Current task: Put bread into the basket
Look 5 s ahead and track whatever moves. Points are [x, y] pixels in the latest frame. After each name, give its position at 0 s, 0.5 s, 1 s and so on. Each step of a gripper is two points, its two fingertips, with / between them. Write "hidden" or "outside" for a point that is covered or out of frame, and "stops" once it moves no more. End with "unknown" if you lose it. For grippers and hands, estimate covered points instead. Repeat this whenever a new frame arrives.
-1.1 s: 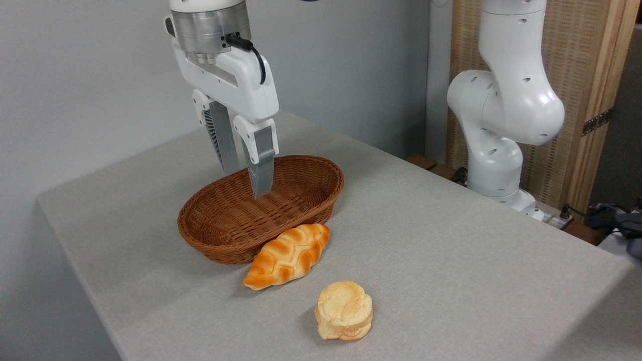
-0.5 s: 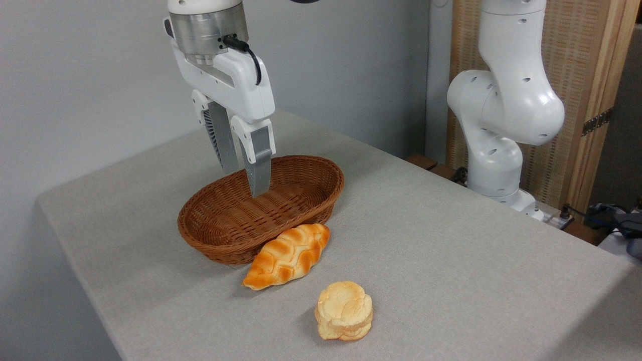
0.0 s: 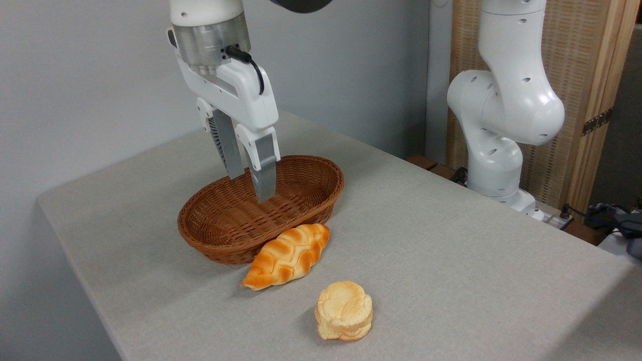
round bread bun: [344, 311] [344, 311] [344, 311] [344, 311] [345, 312] [346, 310] [346, 308] [347, 308] [310, 290] [239, 235] [236, 222]
robot gripper: [237, 178]/[266, 201] [250, 205]/[283, 228] [268, 236]/[303, 261] [292, 271]/[330, 302] [325, 296]/[363, 327] [328, 300]/[364, 330] [332, 305]/[366, 334] [338, 310]/[355, 324] [300, 288]/[317, 303] [230, 230]/[244, 246] [228, 220]/[242, 235]

